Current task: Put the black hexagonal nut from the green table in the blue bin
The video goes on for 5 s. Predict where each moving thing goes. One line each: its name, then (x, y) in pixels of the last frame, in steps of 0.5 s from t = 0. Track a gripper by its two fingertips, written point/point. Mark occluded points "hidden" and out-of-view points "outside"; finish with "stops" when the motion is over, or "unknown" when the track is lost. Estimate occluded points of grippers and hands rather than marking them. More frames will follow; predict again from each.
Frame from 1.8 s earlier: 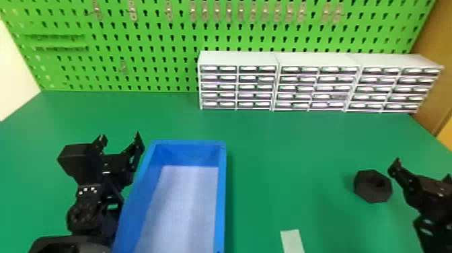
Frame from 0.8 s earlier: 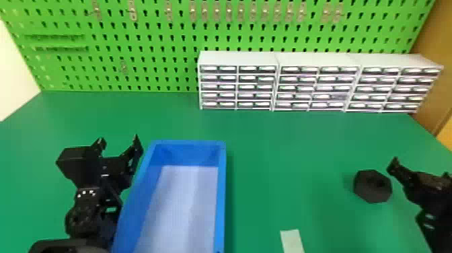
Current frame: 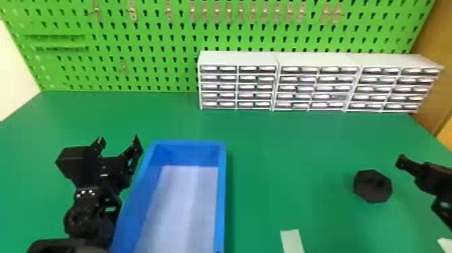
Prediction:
robot's left gripper: (104, 138)/(134, 135) (104, 136)/(135, 134) (105, 133)/(136, 131) (106, 133)/(137, 131) (107, 133)/(137, 131) (107, 133)/(137, 131) (106, 132)/(137, 130) (106, 131)/(137, 129) (107, 131)/(138, 129) (109, 130)/(140, 128) (111, 129)/(141, 128)
robot's right gripper: (403, 158)/(449, 171) (399, 167)/(444, 180) (382, 171)/(424, 182) (377, 177)/(419, 188) (375, 178)/(415, 189) (375, 171)/(415, 180) (381, 162)/(422, 170) (384, 164)/(424, 171) (377, 172)/(417, 178) (376, 177)/(414, 183) (380, 182)/(419, 188)

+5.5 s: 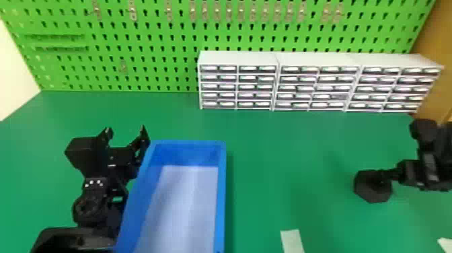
black hexagonal nut: (373, 186) (373, 186) (372, 188) (373, 188) (375, 187) (374, 180) (371, 168) (363, 144) (347, 120) (315, 110) (273, 114)
robot's right gripper: (380, 181)/(419, 187) (375, 182)/(412, 187) (373, 188)/(401, 192) (380, 191)/(388, 192) (378, 191)/(386, 192) (378, 184)/(385, 185) (376, 171)/(382, 173) (366, 145)/(372, 146) (349, 119)/(354, 120) (316, 109)/(321, 109) (276, 109)/(280, 109)

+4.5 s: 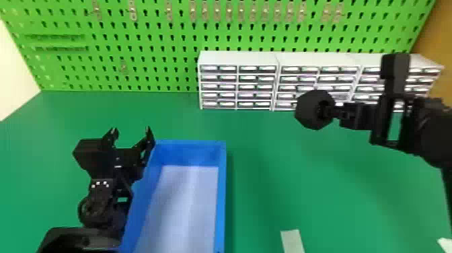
black hexagonal nut: (315, 110) (273, 114) (236, 125) (207, 144) (182, 164) (172, 180) (167, 194) (165, 204) stops
robot's right gripper: (316, 109)/(321, 109) (276, 109)/(280, 109) (231, 123)/(236, 121) (204, 140)/(209, 138) (182, 162)/(187, 159) (172, 173)/(177, 170) (169, 181)/(190, 167) (173, 181)/(198, 165) (215, 142)/(238, 134) (263, 111)/(288, 111) (305, 107)/(330, 114)

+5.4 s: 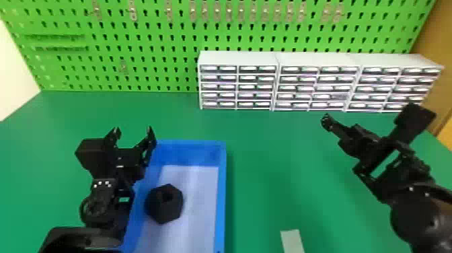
robot's right gripper: (325, 116)/(352, 125) (330, 125)/(364, 132) (321, 141)/(359, 145) (321, 145)/(361, 147) (324, 142)/(364, 144) stops

